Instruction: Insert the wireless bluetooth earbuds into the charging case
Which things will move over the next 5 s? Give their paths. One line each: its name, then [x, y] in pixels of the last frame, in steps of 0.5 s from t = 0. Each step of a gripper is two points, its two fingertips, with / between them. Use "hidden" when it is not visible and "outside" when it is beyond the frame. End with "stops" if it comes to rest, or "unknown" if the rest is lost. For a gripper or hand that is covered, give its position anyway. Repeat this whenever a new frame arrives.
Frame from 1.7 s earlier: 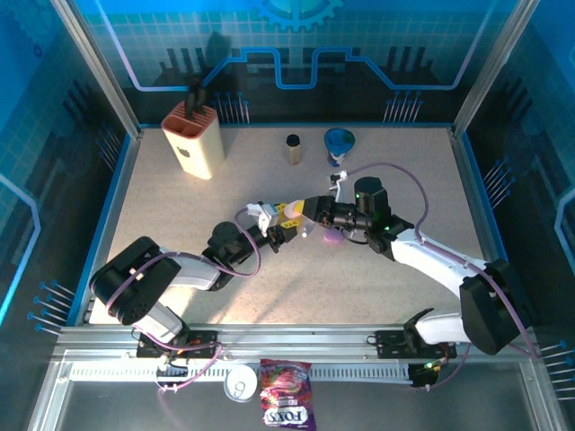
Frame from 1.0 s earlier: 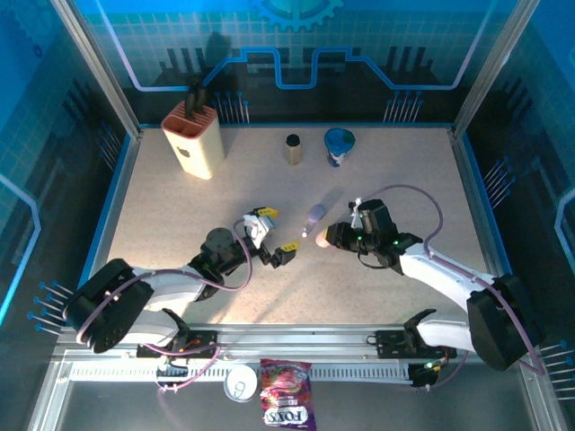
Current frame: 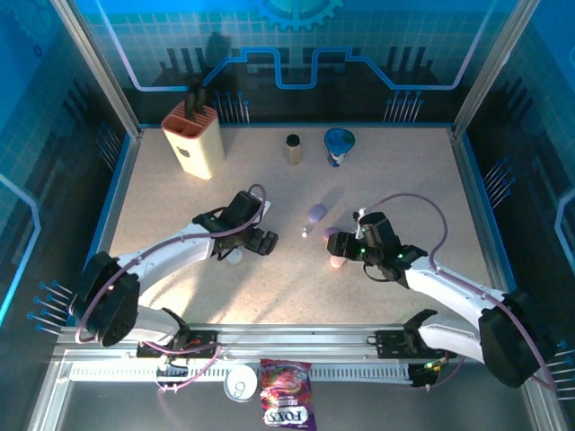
white round charging case: [234, 255] hidden hidden hidden hidden [301, 230] hidden [307, 230] [326, 217] [316, 216] [307, 227]
robot's left gripper: [243, 226]/[269, 240] [221, 245]/[244, 253] [229, 254]/[244, 259] [238, 241]/[253, 247] [281, 228]/[289, 241] [300, 223]/[304, 239] [301, 226]/[306, 242] [297, 219]/[307, 247] [299, 220]/[308, 240] [308, 226]/[309, 243] [313, 233]/[312, 245]
robot's right gripper: [331, 241]/[349, 243] [329, 242]/[347, 244] [330, 239]/[347, 240] [329, 238]/[346, 240] [318, 227]/[333, 229] [305, 230]/[317, 232] [300, 231]/[308, 232] [310, 229]/[313, 229] [334, 213]/[336, 212] [325, 215]/[325, 214] [315, 227]/[315, 225]

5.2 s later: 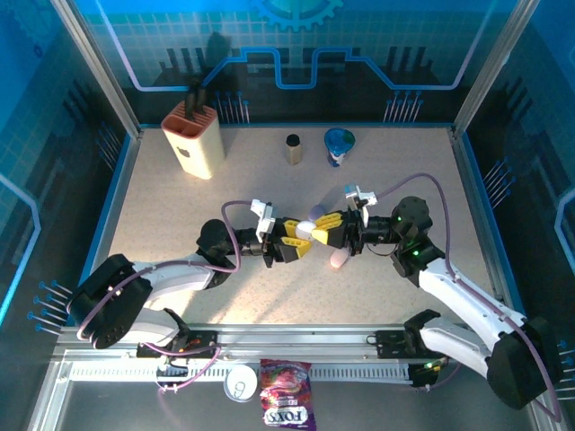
white round charging case: [306, 231] [305, 232] [306, 233] [305, 242] stops
robot's left gripper: [313, 233]/[312, 244] [313, 234]/[312, 243] [314, 237]/[313, 242] [311, 245]/[311, 251] [308, 247]/[308, 253] stops
robot's right gripper: [315, 229]/[315, 227] [314, 231]/[314, 229] [313, 233]/[314, 223] [320, 215]/[329, 204] [348, 218]/[362, 220] [350, 225]/[366, 226] [350, 232]/[365, 231] [358, 240]/[368, 239] [348, 227]/[360, 225] [352, 232]/[358, 229] [353, 232]/[358, 230]

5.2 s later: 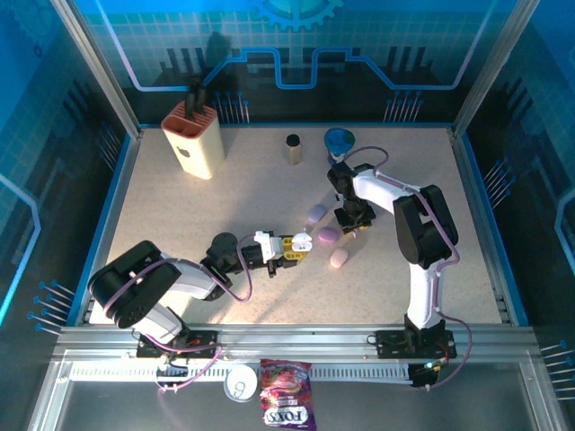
white round charging case: [302, 242] [301, 239] [301, 236] [300, 233] [299, 227] [299, 225] [298, 225] [297, 224] [293, 222] [282, 220] [272, 219]
white wireless earbud: [354, 233] hidden hidden hidden [314, 218] [309, 220] [300, 222] [299, 223] [296, 222] [286, 221] [276, 220]
robot's left gripper: [305, 246]/[306, 251] [305, 246]/[306, 251] [306, 247]/[307, 252] [303, 235]/[305, 240] [302, 229]/[304, 233] [302, 229]/[304, 233] [302, 229]/[304, 233] [301, 227]/[303, 231] [300, 226]/[302, 230] [297, 222]/[300, 226] [272, 223]/[276, 227]
robot's right gripper: [351, 232]/[360, 229] [351, 233]/[359, 230] [351, 232]/[356, 231] [349, 211]/[354, 210] [332, 207]/[336, 205] [305, 221]/[308, 219] [301, 218]/[304, 216] [301, 219]/[303, 216] [297, 220]/[301, 216] [307, 215]/[320, 206] [301, 223]/[314, 221]

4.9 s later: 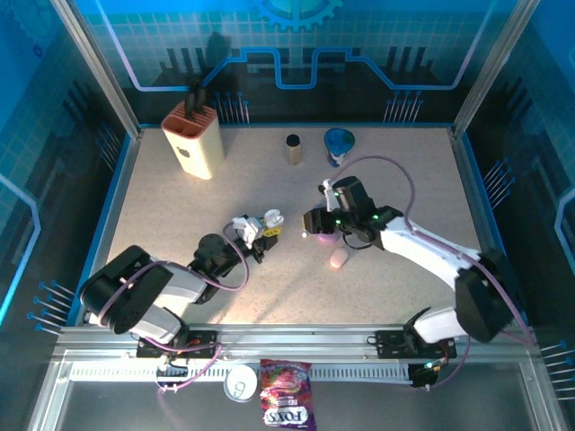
white round charging case: [273, 219] [266, 220] [261, 220] [257, 217] stops
white wireless earbud: [278, 220] [271, 221] [265, 220] [261, 217] stops
robot's left gripper: [277, 222]/[280, 226] [268, 223]/[271, 227] [265, 223]/[269, 226] [260, 220]/[264, 223] stops
robot's right gripper: [307, 220]/[320, 218] [295, 230]/[309, 228] [293, 236]/[307, 234] [287, 240]/[300, 237] [287, 237]/[301, 233] [290, 246]/[305, 242] [289, 230]/[300, 225] [293, 238]/[302, 233] [295, 239]/[301, 235] [298, 238]/[303, 236] [291, 208]/[295, 207]

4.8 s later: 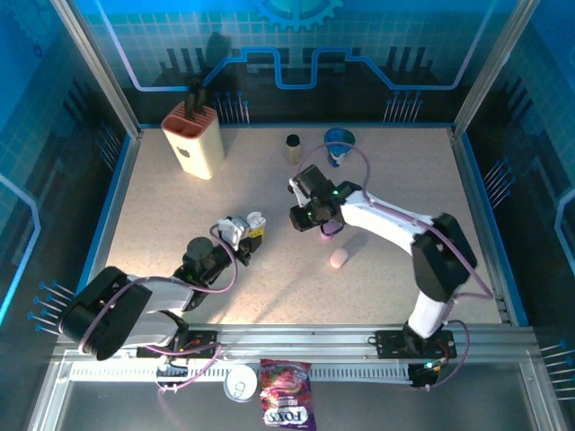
robot's right gripper: [297, 221]/[301, 220] [276, 203]/[279, 202] [256, 212]/[259, 210] [258, 212]/[262, 209] [258, 213]/[262, 210] [258, 215]/[265, 210] [260, 210]/[269, 205] [257, 201]/[263, 198] [261, 211]/[267, 209] [263, 213]/[267, 211] [265, 216]/[269, 214]

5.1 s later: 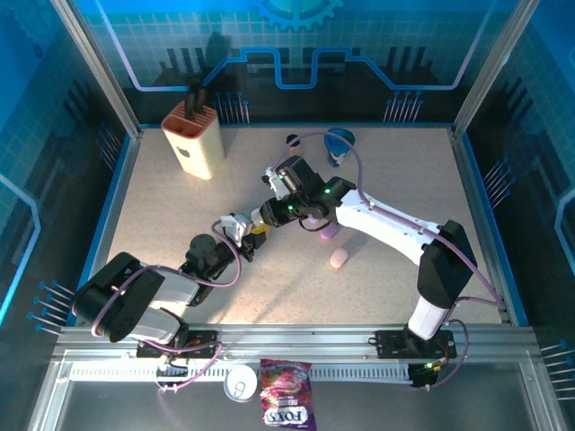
white round charging case: [259, 217] [263, 220] [267, 224] [270, 227] [273, 232] [278, 241] [284, 248] [294, 240] [306, 232] [303, 238] [304, 238]
robot's left gripper: [263, 221]/[267, 224] [263, 220]/[267, 223] [269, 226]/[272, 230] [271, 228]/[274, 232] [275, 233]/[278, 237] [287, 247]/[288, 253] [289, 249]/[289, 254] [283, 237]/[288, 259] [280, 237]/[287, 259] [279, 238]/[286, 261] [258, 213]/[274, 233]
robot's right gripper: [264, 217]/[269, 215] [260, 219]/[267, 216] [263, 209]/[277, 205] [264, 215]/[280, 209] [283, 231]/[298, 218] [294, 256]/[295, 232] [289, 253]/[289, 247] [306, 232]/[308, 228] [305, 234]/[308, 234] [298, 232]/[313, 232] [340, 201]/[370, 196]

